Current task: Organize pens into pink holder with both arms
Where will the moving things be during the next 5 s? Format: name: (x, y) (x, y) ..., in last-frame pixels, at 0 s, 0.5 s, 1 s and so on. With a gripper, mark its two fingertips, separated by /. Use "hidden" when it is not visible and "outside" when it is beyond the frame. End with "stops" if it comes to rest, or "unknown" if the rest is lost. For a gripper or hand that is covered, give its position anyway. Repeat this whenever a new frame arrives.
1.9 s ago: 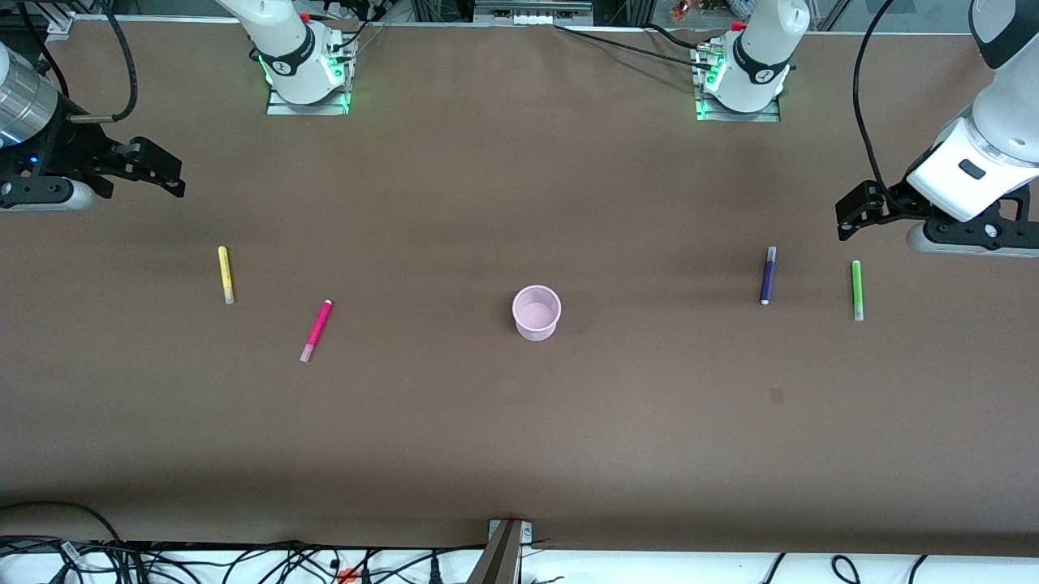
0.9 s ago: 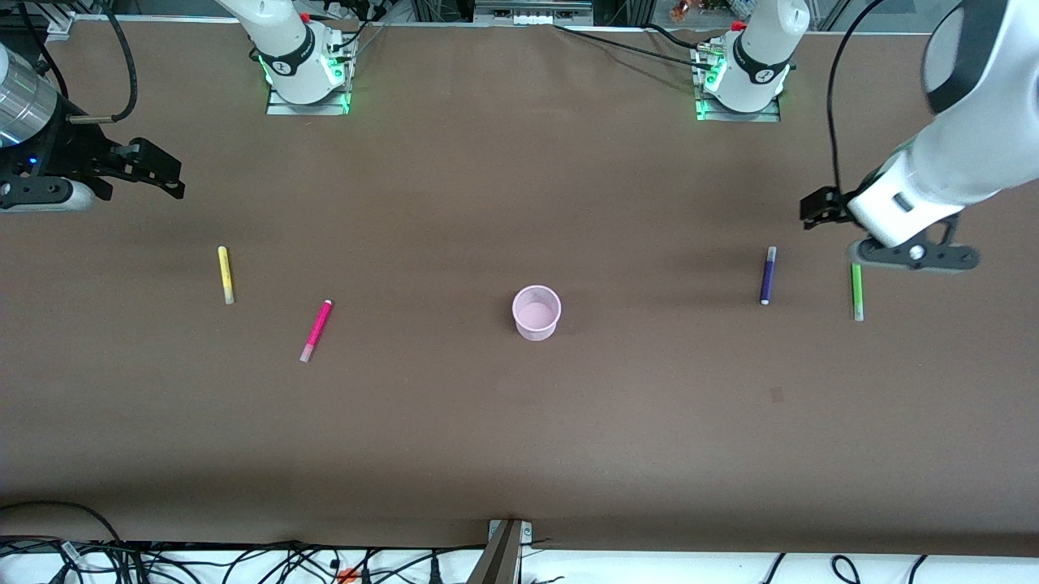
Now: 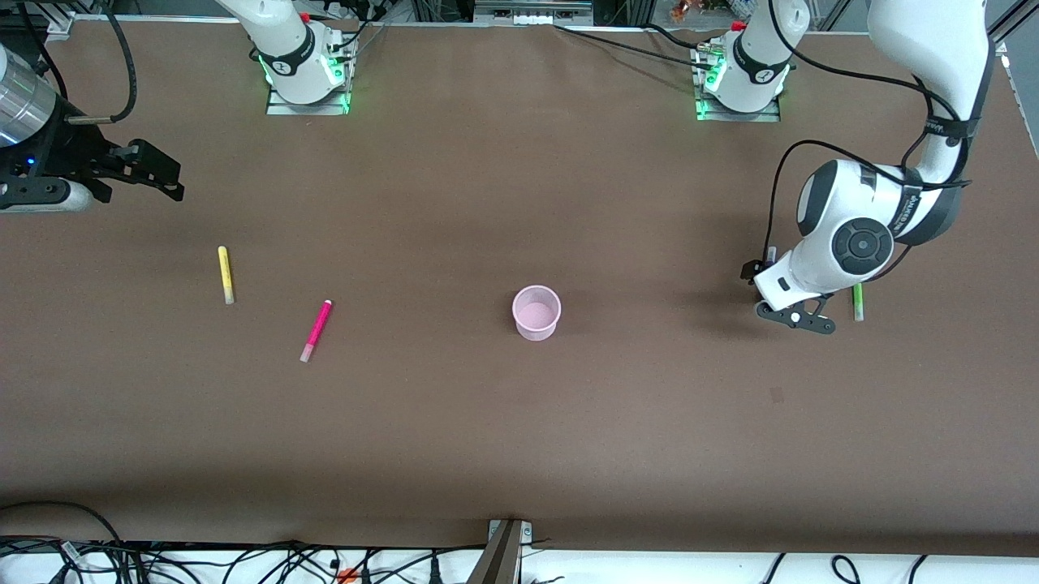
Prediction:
purple pen: (768, 276) (769, 276) (769, 276) (776, 273) (733, 278) (627, 282) (551, 313) (530, 321) stops
robot's left gripper: (752, 280)/(797, 292) (748, 281)/(783, 293) (758, 289)/(766, 292) (766, 291)/(774, 294) (737, 293)/(745, 297) (618, 293)/(626, 298) (534, 324)/(538, 332) (520, 321)/(523, 330) (513, 314)/(517, 328) (512, 277)/(525, 324) (585, 238)/(608, 282)
robot's right gripper: (112, 196)/(178, 195) (112, 196)/(178, 195) (113, 196)/(178, 195) (112, 197)/(178, 195) (112, 196)/(178, 195) (118, 194)/(183, 192) (121, 196)/(187, 187) (138, 211)/(201, 203) (212, 268)/(262, 268) (294, 299)/(333, 310) (307, 299)/(338, 309)

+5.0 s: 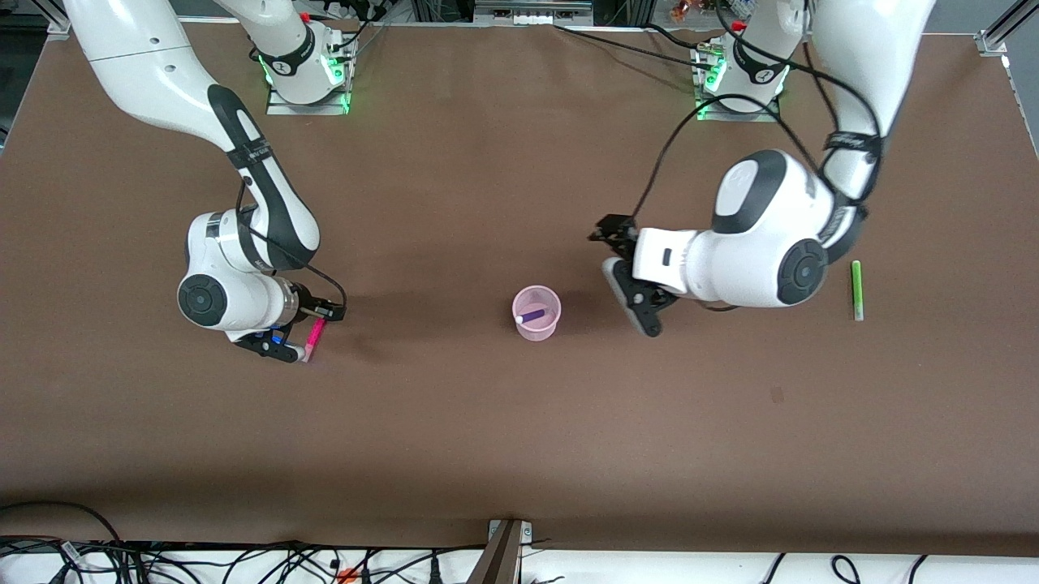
pink pen: (317, 331) (316, 331) (314, 330) (337, 314) (431, 274) (519, 266) (564, 278) (558, 287) (544, 304) stops
robot's left gripper: (594, 237)/(617, 280) (709, 272)/(758, 295) (807, 293)/(874, 305) (841, 247)/(912, 247) (831, 213)/(898, 211) (828, 209)/(894, 207) (821, 205)/(884, 204) stops
robot's right gripper: (307, 299)/(338, 309) (313, 301)/(335, 309) (318, 306)/(326, 309) (336, 283)/(343, 287) (442, 250)/(447, 257) (570, 253)/(572, 262) (581, 272)/(582, 281) (576, 278)/(577, 287) (566, 275)/(573, 302) (524, 284)/(546, 318) (397, 259)/(442, 272)

